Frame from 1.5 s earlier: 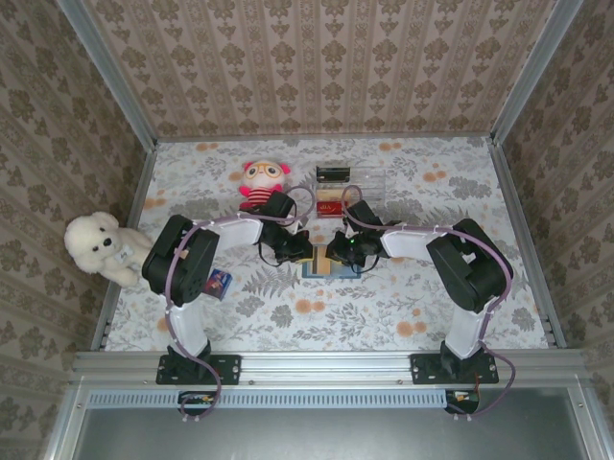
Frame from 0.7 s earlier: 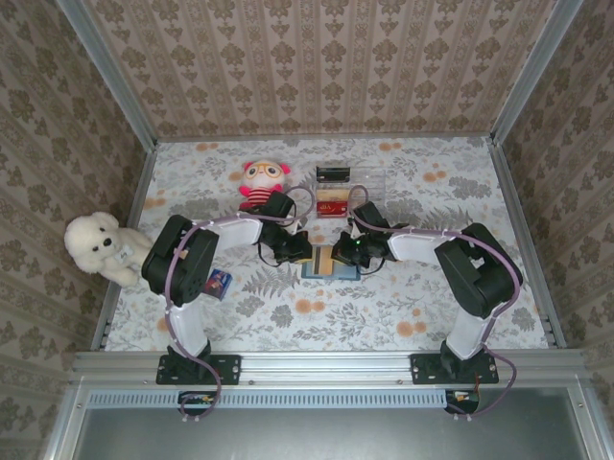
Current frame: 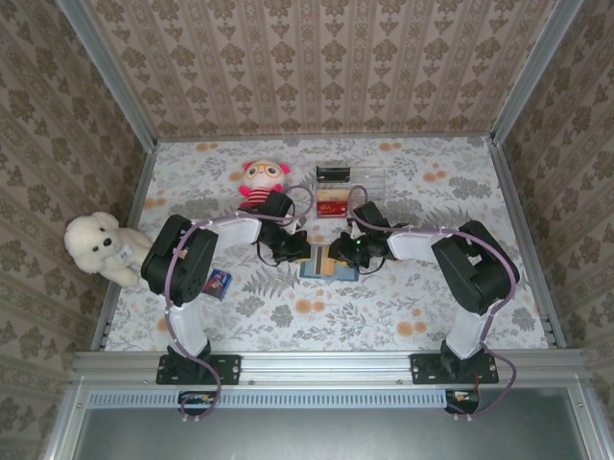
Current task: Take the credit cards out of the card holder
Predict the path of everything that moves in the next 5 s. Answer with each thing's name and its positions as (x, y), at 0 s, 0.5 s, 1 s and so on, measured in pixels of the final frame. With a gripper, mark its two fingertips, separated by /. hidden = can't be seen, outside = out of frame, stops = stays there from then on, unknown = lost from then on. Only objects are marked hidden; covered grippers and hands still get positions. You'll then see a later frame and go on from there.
gold credit card with black stripe: (325, 260) (330, 248) (335, 235) (341, 223) (334, 211) (328, 199) (320, 192) (320, 173) (332, 180) (337, 194) (336, 193)
robot's left gripper: (309, 259)/(309, 259) (308, 259)/(309, 259) (305, 250)/(316, 247) (302, 229)/(318, 220) (319, 217)/(325, 210) (322, 206)/(322, 206) (308, 200)/(308, 200) (311, 174)/(311, 174) (324, 179)/(324, 179) (331, 194)/(331, 195) (327, 195)/(327, 195)
robot's right gripper: (329, 257)/(335, 260) (334, 258)/(334, 258) (351, 247)/(351, 247) (349, 221)/(349, 221) (339, 205)/(339, 205) (336, 201)/(336, 201) (345, 209)/(358, 224) (364, 224)/(386, 241) (364, 227)/(386, 242) (362, 230)/(384, 247) (361, 231)/(383, 247)

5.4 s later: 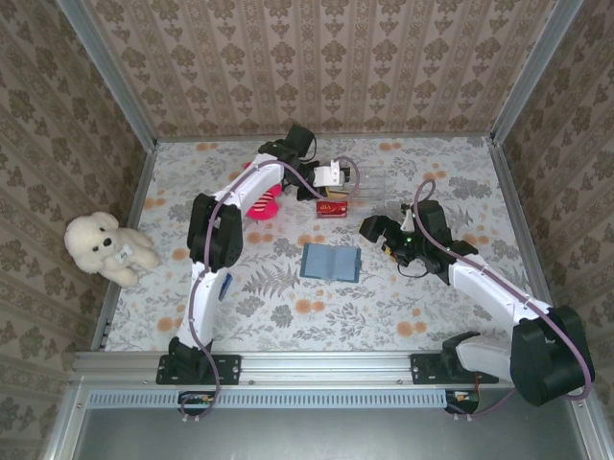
robot's left gripper: (327, 195)/(327, 195) (324, 191)/(324, 192) (329, 196)/(329, 196) (327, 194)/(327, 199) (328, 192)/(328, 201) (315, 159)/(321, 176) (251, 165)/(280, 178) (223, 197)/(254, 194) (225, 202)/(254, 195) stops
robot's right gripper: (361, 230)/(382, 247) (361, 228)/(381, 246) (360, 229)/(381, 246) (359, 229)/(379, 246) (359, 229)/(379, 246) (356, 237)/(379, 252) (318, 249)/(350, 252) (308, 262)/(339, 259) (308, 265)/(340, 261) (319, 263)/(341, 261) (323, 260)/(342, 260)

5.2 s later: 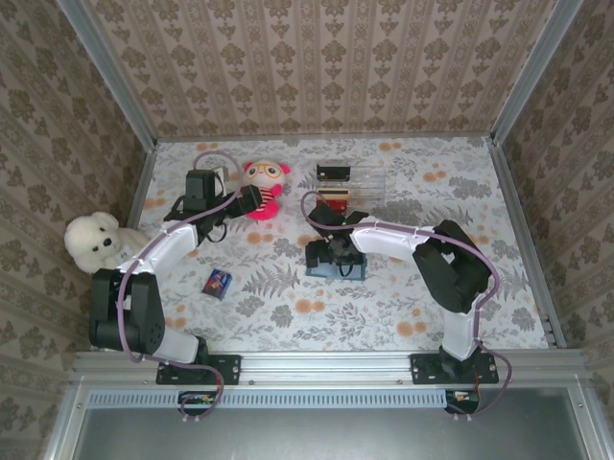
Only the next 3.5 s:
robot's left gripper: (228, 205)/(255, 196) (226, 205)/(254, 195) (226, 206)/(253, 196) (221, 209)/(248, 199) (184, 203)/(217, 192) (172, 223)/(207, 216) (181, 226)/(215, 223) (187, 222)/(220, 223)
robot's right gripper: (316, 261)/(346, 259) (317, 264)/(345, 259) (323, 263)/(340, 260) (325, 262)/(341, 260) (320, 219)/(356, 218) (390, 199)/(428, 202) (424, 209)/(460, 214) (417, 210)/(451, 213)

